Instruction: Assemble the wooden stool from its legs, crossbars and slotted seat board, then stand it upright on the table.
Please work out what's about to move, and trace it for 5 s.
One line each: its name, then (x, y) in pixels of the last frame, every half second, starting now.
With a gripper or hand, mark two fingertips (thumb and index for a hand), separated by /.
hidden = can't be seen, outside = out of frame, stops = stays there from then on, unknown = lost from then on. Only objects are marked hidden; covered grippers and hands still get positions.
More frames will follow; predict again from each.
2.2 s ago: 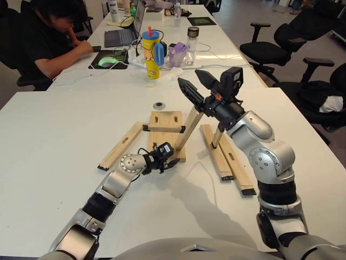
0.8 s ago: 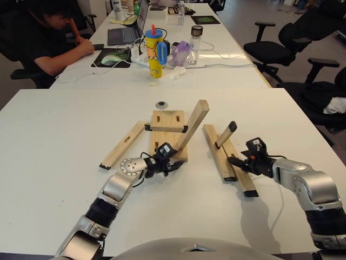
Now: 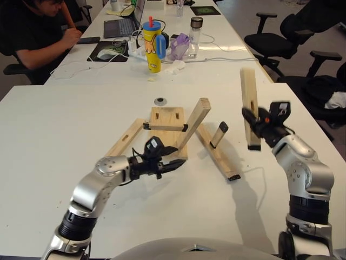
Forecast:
wooden stool leg: (193, 125) (193, 125) (194, 125) (194, 125) (194, 125) (194, 125) (194, 125) (200, 120) (207, 114) stops
short wooden crossbar: (165, 127) (166, 127) (166, 127) (166, 127) (166, 127) (166, 127) (166, 127) (173, 125) (182, 122) stops
wooden stool leg: (250, 109) (209, 115) (191, 124) (189, 136) (187, 144) (166, 148) (125, 136) (124, 128) (135, 121) (145, 122) (152, 122)
left gripper: (185, 161)/(178, 149) (162, 114)/(159, 106) (158, 98)/(157, 93) (169, 104)/(168, 98) (170, 115)/(169, 108) (149, 127)/(147, 122) (110, 120)/(107, 116) (113, 114)/(108, 109) (127, 110)/(121, 103) (140, 113)/(134, 105) (151, 116)/(144, 103)
right gripper: (242, 109)/(258, 108) (205, 120)/(217, 113) (189, 133)/(198, 121) (187, 145)/(195, 132) (186, 153)/(192, 139) (186, 146)/(189, 134) (167, 153)/(177, 146) (167, 152)/(178, 146) (172, 149)/(184, 141) stops
hand on the left: (77, 32)/(81, 37) (57, 57)/(59, 63) (46, 67)/(47, 73) (41, 67)/(42, 72) (41, 66)/(42, 72) (52, 68)/(52, 74) (53, 73)/(53, 77) (51, 73)/(51, 77) stops
hand on the right: (73, 31)/(77, 32) (78, 34)/(81, 34) (79, 36)/(83, 36) stops

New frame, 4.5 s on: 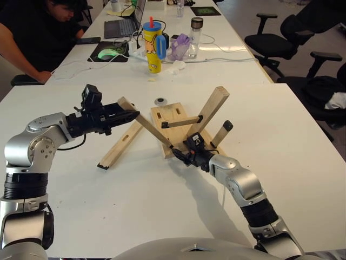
slotted wooden seat board: (174, 130) (174, 130) (177, 131) (181, 131) (183, 130) (183, 129) (183, 129) (182, 129) (180, 128) (178, 126) (178, 125)
short wooden crossbar: (182, 122) (182, 122) (185, 122) (188, 122) (189, 120) (189, 119) (189, 119) (188, 120) (185, 118) (182, 116) (183, 115)
wooden stool leg: (145, 122) (152, 122) (158, 123) (164, 124) (166, 121) (167, 120) (167, 120) (165, 120) (161, 119) (159, 116) (160, 115)
left gripper: (140, 113)/(134, 105) (151, 116)/(144, 103) (159, 119)/(152, 105) (167, 120)/(160, 107) (170, 117)/(164, 103) (171, 115)/(164, 102) (170, 115)/(164, 102) (168, 115)/(164, 102) (163, 114)/(161, 103) (158, 113)/(153, 101) (143, 87)/(134, 76)
right gripper: (171, 149)/(183, 141) (172, 150)/(183, 142) (172, 151)/(184, 143) (173, 151)/(185, 144) (171, 139)/(181, 132) (170, 122)/(176, 118) (179, 94)/(182, 93) (190, 88)/(192, 86) (183, 129)/(186, 128) (179, 143)/(182, 141) (176, 139)/(180, 137)
hand on the left: (50, 74)/(50, 79) (51, 74)/(51, 79) (55, 76)/(54, 81) (59, 77)/(58, 82) (59, 77)/(58, 82) (58, 77)/(58, 82) (58, 77)/(57, 82) (57, 78)/(57, 83) (55, 78)/(54, 83) stops
hand on the right: (77, 37)/(82, 36) (78, 38)/(83, 37) (82, 41)/(87, 40) (87, 44)/(91, 43) (87, 44)/(91, 43) (86, 44)/(91, 43) (86, 44)/(90, 43) (85, 44)/(89, 43) (82, 44)/(87, 43) (80, 43)/(85, 42) (81, 41)/(85, 40)

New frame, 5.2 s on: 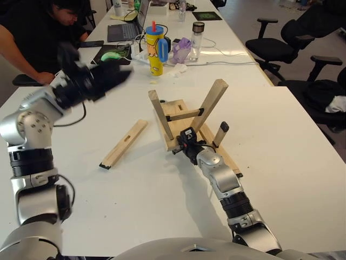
slotted wooden seat board: (178, 125) (178, 125) (177, 125) (176, 125) (174, 126) (170, 126) (166, 127) (163, 127) (160, 128) (155, 135) (150, 147)
wooden stool leg: (208, 107) (207, 107) (207, 108) (206, 108) (203, 109) (197, 112) (191, 115) (185, 117) (179, 119) (154, 132) (120, 148)
short wooden crossbar: (184, 115) (184, 115) (184, 115) (183, 116) (180, 117) (173, 118) (166, 120) (160, 121) (154, 121) (136, 124) (114, 128)
wooden stool leg: (161, 115) (161, 115) (161, 116) (161, 116) (157, 117) (149, 117) (141, 117) (134, 117) (128, 115) (116, 114) (105, 114)
wooden stool leg: (124, 144) (124, 144) (123, 145) (123, 145) (123, 144) (122, 144) (122, 143) (122, 143) (121, 143) (118, 141) (112, 139)
left gripper: (133, 69)/(122, 60) (147, 58)/(133, 53) (161, 46)/(145, 46) (158, 38)/(139, 40) (147, 43)/(130, 46) (132, 66)/(121, 67) (118, 88)/(113, 89) (116, 113)/(114, 113) (124, 141)/(121, 139) (130, 167)/(128, 165) (132, 181)/(130, 179)
right gripper: (176, 138)/(180, 136) (176, 137)/(179, 136) (175, 137)/(178, 135) (174, 137)/(178, 135) (183, 131)/(187, 129) (207, 115)/(210, 113) (231, 99)/(233, 98) (222, 98)/(225, 96) (192, 106)/(195, 104) (158, 123)/(159, 120) (150, 141)/(151, 139)

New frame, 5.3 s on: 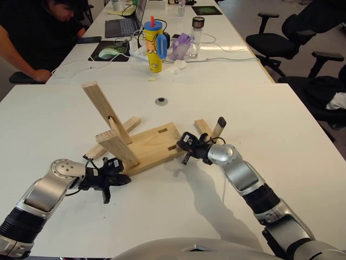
slotted wooden seat board: (150, 148) (164, 146) (171, 144) stops
wooden stool leg: (118, 148) (150, 95) (188, 94) (192, 94) stops
short wooden crossbar: (114, 127) (140, 110) (167, 100) (171, 99) stops
wooden stool leg: (106, 113) (123, 121) (146, 99) (150, 97) stops
wooden stool leg: (217, 147) (217, 147) (217, 147) (217, 147) (217, 147) (216, 146) (218, 129) (230, 58) (193, 82) (177, 104) (163, 110)
short wooden crossbar: (218, 130) (218, 131) (218, 131) (218, 130) (218, 130) (218, 130) (228, 114) (271, 47) (234, 63) (216, 81) (198, 90)
left gripper: (131, 180)/(129, 178) (131, 150)/(129, 147) (150, 135)/(148, 133) (147, 137)/(144, 134) (144, 140)/(136, 133) (158, 143)/(148, 132) (160, 138)/(149, 127) (159, 114)/(149, 106) (162, 88)/(158, 84) (165, 79)/(163, 77) (156, 86)/(153, 83)
right gripper: (177, 144)/(178, 141) (175, 159)/(176, 157) (159, 158)/(160, 155) (175, 148)/(177, 145) (195, 149)/(203, 143) (214, 152)/(228, 147) (214, 138)/(227, 133) (224, 76)/(238, 76) (196, 104)/(206, 99) (185, 127)/(194, 118) (184, 143)/(191, 131)
hand on the left: (51, 72)/(50, 77) (52, 73)/(52, 78) (52, 73)/(52, 78) (73, 33)/(76, 39) (86, 35)/(89, 41) stops

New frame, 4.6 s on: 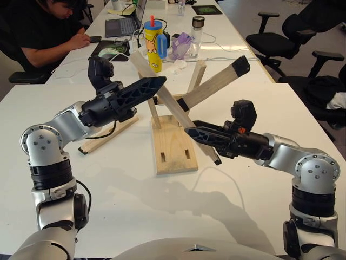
slotted wooden seat board: (174, 144) (174, 144) (174, 144) (174, 143) (174, 138) (174, 138) (173, 138) (170, 138) stops
wooden stool leg: (176, 107) (160, 111) (145, 115) (136, 119) (148, 127) (152, 131) (151, 132) (147, 133) (143, 132) stops
short wooden crossbar: (214, 84) (194, 92) (175, 99) (162, 107) (174, 119) (179, 127) (179, 130) (175, 131) (171, 131) stops
wooden stool leg: (109, 133) (109, 133) (109, 133) (109, 133) (109, 133) (109, 134) (108, 135) (108, 135) (109, 135) (110, 133) (122, 88)
left gripper: (166, 79)/(163, 76) (154, 88)/(150, 84) (142, 98)/(137, 92) (135, 108)/(130, 100) (151, 120)/(146, 109) (157, 130)/(153, 117) (145, 137)/(137, 125) (121, 143)/(108, 134) (108, 149)/(95, 140) (105, 148)/(95, 141) (120, 106)/(110, 102)
right gripper: (184, 130)/(193, 121) (184, 147)/(190, 133) (183, 163)/(188, 145) (183, 175)/(186, 154) (184, 168)/(188, 148) (183, 169)/(187, 150) (179, 169)/(184, 150) (173, 168)/(179, 150) (168, 168)/(176, 152) (184, 157)/(195, 147) (209, 133)/(217, 128)

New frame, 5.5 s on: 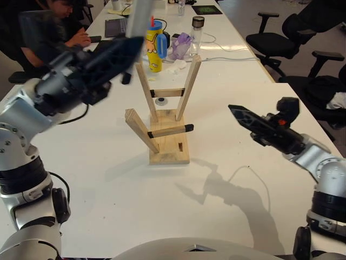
wooden stool leg: (142, 131) (142, 131) (142, 131) (142, 131) (142, 131) (142, 131) (140, 129) (138, 127) (135, 125) (136, 125) (141, 126)
short wooden crossbar: (171, 131) (171, 131) (171, 131) (171, 131) (171, 131) (171, 131) (169, 130) (166, 128) (163, 127) (164, 127) (169, 127)
wooden stool leg: (139, 16) (173, 60) (207, 104) (226, 131) (224, 133) (221, 135) (224, 132) (228, 127) (233, 122) (214, 117) (204, 118)
left gripper: (144, 38)/(134, 37) (161, 88)/(152, 81) (178, 138)/(169, 126) (187, 169)/(179, 153) (184, 171)/(177, 155) (182, 174)/(175, 158) (178, 171)/(170, 155) (173, 166)/(163, 152) (168, 161)/(156, 149) (164, 165)/(153, 150) (168, 167)/(158, 152)
right gripper: (228, 106)/(233, 105) (237, 110)/(240, 112) (246, 114)/(247, 119) (249, 117)/(247, 123) (244, 121)/(236, 121) (238, 125)/(225, 119) (237, 122)/(227, 115) (237, 118)/(232, 111) (238, 114)/(238, 106) (217, 111)/(219, 102) (204, 113)/(207, 103)
hand on the left: (86, 36)/(91, 41) (86, 36)/(90, 41) (86, 35)/(90, 41) (84, 37)/(89, 43) (81, 42)/(86, 48) (77, 48)/(84, 53) stops
hand on the right: (81, 33)/(85, 34) (80, 33)/(85, 35) (79, 33)/(85, 35) (78, 35)/(83, 36) (76, 37)/(81, 38) (74, 40)/(78, 40) (73, 40)/(78, 41) (72, 39)/(77, 41) (71, 39)/(77, 41) (74, 39)/(79, 40) (79, 39)/(83, 39)

